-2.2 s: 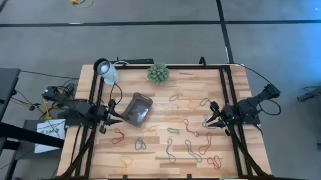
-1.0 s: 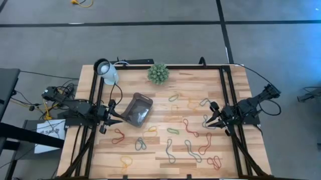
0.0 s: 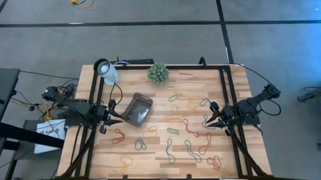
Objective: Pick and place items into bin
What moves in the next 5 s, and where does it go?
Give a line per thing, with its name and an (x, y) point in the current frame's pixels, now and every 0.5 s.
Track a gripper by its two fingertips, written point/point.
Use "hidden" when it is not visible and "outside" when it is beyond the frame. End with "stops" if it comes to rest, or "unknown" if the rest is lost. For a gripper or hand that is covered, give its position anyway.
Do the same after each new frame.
robot's left gripper: (124, 119)/(123, 122) (124, 119)/(123, 122) (123, 115)/(122, 117) (124, 111)/(123, 113) (125, 112)/(124, 114) (125, 112)/(125, 114) (125, 114)/(125, 117) (127, 114)/(127, 116) (126, 107)/(126, 109) (123, 99)/(124, 101) (124, 98)/(124, 101)
robot's right gripper: (208, 126)/(206, 123) (208, 126)/(206, 123) (208, 126)/(206, 123) (208, 126)/(206, 123) (208, 126)/(206, 123) (215, 119)/(214, 115) (219, 112)/(218, 109) (207, 106)/(207, 103) (204, 95)/(205, 92) (180, 94)/(181, 91) (173, 96)/(173, 94)

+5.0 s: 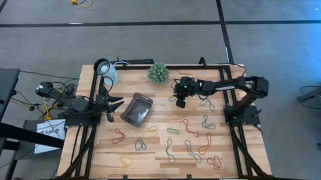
green rubber band: (174, 98) (174, 98) (174, 98) (159, 96) (144, 104) hidden hidden hidden (141, 107) stops
robot's right gripper: (173, 96)/(173, 94) (174, 101)/(174, 99) (173, 103)/(173, 103) (156, 94)/(156, 94) (138, 105)/(138, 105) (141, 105)/(141, 105) (142, 106)/(142, 106) (141, 105)/(141, 102) (159, 105)/(160, 102) (180, 119)/(180, 116) (179, 136)/(180, 133)

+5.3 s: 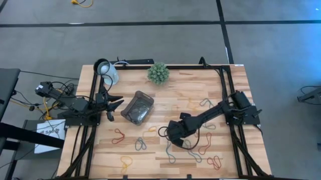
green rubber band: hidden hidden hidden (157, 104) (148, 99) hidden hidden hidden hidden hidden (142, 105)
robot's right gripper: (178, 131)/(179, 128) (174, 134)/(175, 132) (170, 131)/(170, 131) (160, 99)/(160, 99) (149, 95)/(149, 95) (143, 99)/(143, 99) (144, 103)/(144, 103) (145, 104)/(145, 103) (143, 104)/(144, 101) (147, 103)/(147, 100) (157, 100)/(157, 96)

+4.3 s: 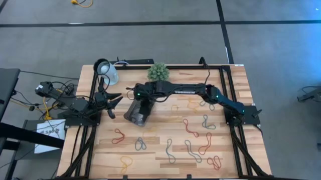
robot's left gripper: (122, 94)/(123, 97) (123, 96)/(124, 98) (121, 102)/(122, 105) (120, 101)/(120, 105) (122, 104)/(123, 107) (117, 124)/(118, 127) (115, 137)/(116, 140) (113, 131)/(114, 134) (119, 135)/(120, 138) (122, 135)/(123, 137) (124, 135)/(124, 136)
robot's right gripper: (143, 104)/(144, 100) (150, 101)/(151, 97) (167, 110)/(167, 106) (187, 116)/(187, 112) (187, 120)/(188, 116) stops

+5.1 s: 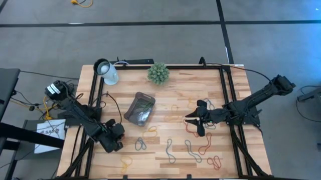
red rubber band: (118, 136) (120, 135) (120, 119) (126, 114) hidden hidden (139, 113) (139, 114) (139, 114) hidden hidden
robot's left gripper: (124, 135)/(124, 135) (124, 131)/(124, 131) (124, 111)/(124, 111) (128, 103)/(128, 103) (137, 108)/(137, 108) (140, 114)/(140, 114) (140, 111)/(140, 111) (140, 112)/(140, 113) (140, 112)/(140, 114) (140, 106)/(140, 108) (141, 103)/(142, 105)
robot's right gripper: (185, 120)/(185, 117) (185, 120)/(185, 117) (185, 120)/(185, 117) (185, 120)/(185, 117) (185, 120)/(185, 117) (185, 120)/(185, 117) (185, 120)/(185, 117) (185, 120)/(185, 117) (184, 120)/(184, 117) (187, 122)/(188, 119) (191, 128)/(192, 125)

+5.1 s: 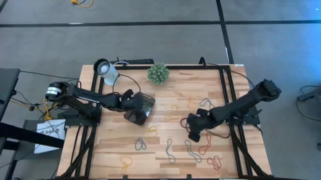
red rubber band: (190, 129) (190, 129) (190, 129) (188, 127) (177, 113) (159, 102) (141, 108) (138, 111) stops
robot's left gripper: (142, 103)/(144, 105) (146, 104)/(148, 106) (147, 109)/(148, 112) (146, 112)/(147, 114) (140, 109)/(141, 111) (133, 99)/(134, 102) (130, 97)/(132, 100) (128, 97)/(130, 99) stops
robot's right gripper: (190, 129)/(191, 126) (189, 132)/(190, 128) (189, 131)/(190, 128) (186, 126)/(186, 126) (177, 112)/(177, 112) (157, 97)/(157, 97) (138, 104)/(138, 104) (137, 108)/(137, 108) (143, 109)/(143, 108) (142, 112)/(143, 110) (143, 113)/(143, 111)

